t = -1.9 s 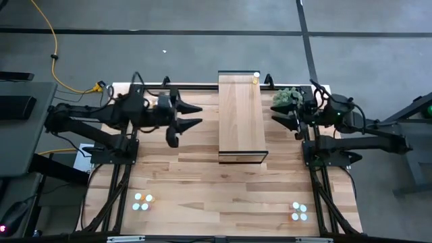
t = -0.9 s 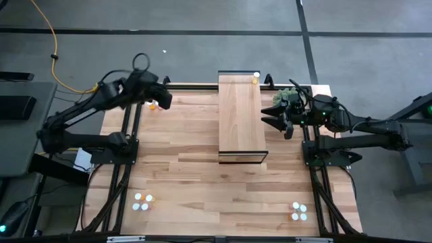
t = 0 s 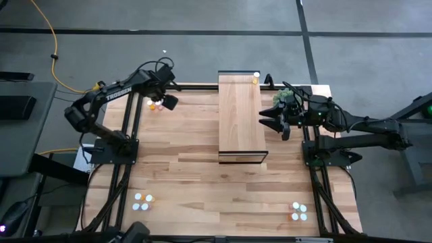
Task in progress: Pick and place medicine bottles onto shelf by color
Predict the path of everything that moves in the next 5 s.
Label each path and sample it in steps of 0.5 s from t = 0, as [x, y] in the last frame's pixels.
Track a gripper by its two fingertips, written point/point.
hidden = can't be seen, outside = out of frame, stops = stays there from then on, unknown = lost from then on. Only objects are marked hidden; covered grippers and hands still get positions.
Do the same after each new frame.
robot's left gripper: [157, 97]/[166, 102] [157, 102]/[166, 107] [155, 100]/[164, 105] [156, 101]/[165, 105] [157, 103]/[166, 107] [157, 103]/[164, 106] [158, 103]/[163, 106] [159, 104]/[163, 106] [169, 101]/[173, 103] [202, 91]/[205, 94] [219, 98]/[222, 103]

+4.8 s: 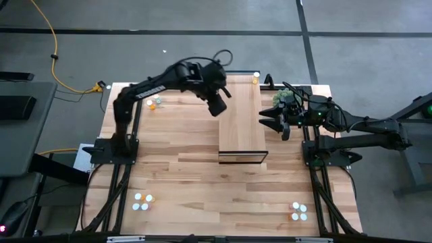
robot's left gripper: [217, 97]/[219, 101] [220, 96]/[222, 101] [223, 99]/[224, 104] [223, 99]/[224, 104] [223, 100]/[225, 105] [224, 101]/[226, 106] [229, 98]/[230, 103] [226, 97]/[228, 101] [229, 94]/[231, 99] [236, 98]/[238, 103] [241, 102]/[243, 106]
robot's right gripper: [259, 120]/[259, 114] [258, 118]/[258, 112] [241, 108]/[244, 105] [234, 104]/[235, 104] [232, 105]/[232, 105] [230, 103]/[230, 103] [229, 105]/[229, 105] [238, 101]/[238, 101] [252, 98]/[252, 98] [264, 108]/[264, 108] [272, 116]/[272, 116]

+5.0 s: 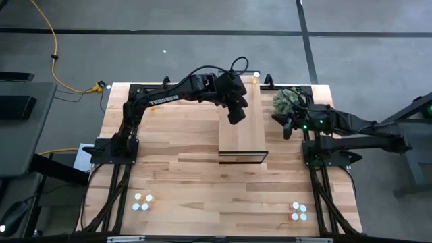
robot's left gripper: [241, 102]/[243, 106] [241, 104]/[243, 109] [230, 95]/[232, 100] [226, 95]/[228, 100] [225, 98]/[227, 102] [225, 100]/[226, 104] [225, 101]/[227, 106] [224, 101]/[226, 109] [223, 97]/[226, 109] [225, 76]/[230, 90] [194, 101]/[195, 112]

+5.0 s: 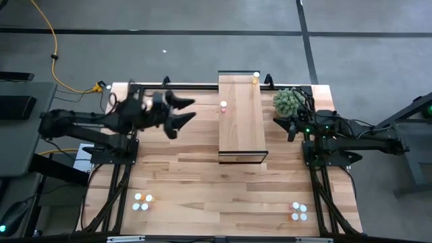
pink medicine bottle with white cap: [294, 206] [294, 206] [294, 206] [294, 206] [294, 206] [294, 206] [294, 206] hidden hidden hidden [271, 188]
robot's left gripper: [194, 101]/[195, 112] [186, 109]/[187, 121] [188, 117]/[188, 124] [187, 123]/[187, 123] [187, 121]/[187, 121] stops
robot's right gripper: [273, 119]/[273, 119] [275, 110]/[275, 110] [276, 136]/[277, 134] [296, 179]/[302, 175] [296, 205]/[303, 203] [295, 205]/[301, 203] [293, 207]/[299, 205] [292, 208]/[299, 205] [292, 208]/[297, 206] [290, 207]/[294, 206] [269, 191]/[270, 189]

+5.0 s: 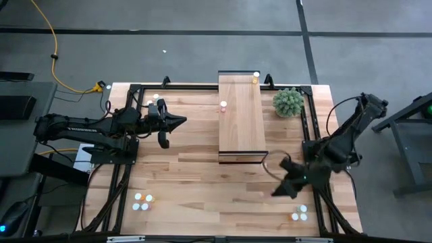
pink medicine bottle with white cap: [272, 191] [255, 145] [254, 140] [253, 136] [252, 133] [245, 134] [241, 133] [240, 130] [239, 129] [238, 127] [237, 125]
robot's left gripper: [187, 119]/[187, 119] [187, 119]/[187, 119] [187, 119]/[187, 119] [187, 119]/[187, 119] [195, 120]/[195, 120] [222, 124]/[222, 124] [229, 125]/[229, 125] [236, 125]/[236, 125] [234, 124]/[234, 124] [232, 125]/[232, 125] [228, 112]/[228, 112]
robot's right gripper: [271, 194]/[272, 192] [259, 145]/[260, 141] [257, 138]/[259, 135] [257, 137]/[259, 134] [256, 136]/[258, 133] [245, 137]/[247, 133] [243, 135]/[245, 131] [241, 134]/[243, 130] [240, 131]/[242, 127] stops

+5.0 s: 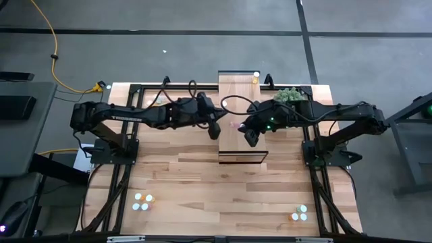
pink medicine bottle with white cap: [237, 125] [236, 124] [236, 123] [236, 120] [237, 122] [236, 120] [236, 117] [235, 111] [233, 105] stops
robot's left gripper: [228, 112]/[228, 112] [232, 121]/[232, 121] [233, 123]/[233, 123] [233, 127]/[233, 127] [228, 117]/[228, 117] [233, 123]/[233, 123] [234, 124]/[234, 124] [210, 104]/[210, 104] [200, 102]/[200, 102] stops
robot's right gripper: [238, 129]/[241, 126] [238, 130]/[240, 126] [238, 127]/[240, 124] [235, 123]/[238, 120] [237, 125]/[240, 121] [235, 123]/[237, 119] [235, 120]/[237, 116] [233, 112]/[236, 108] [230, 105]/[233, 102] stops

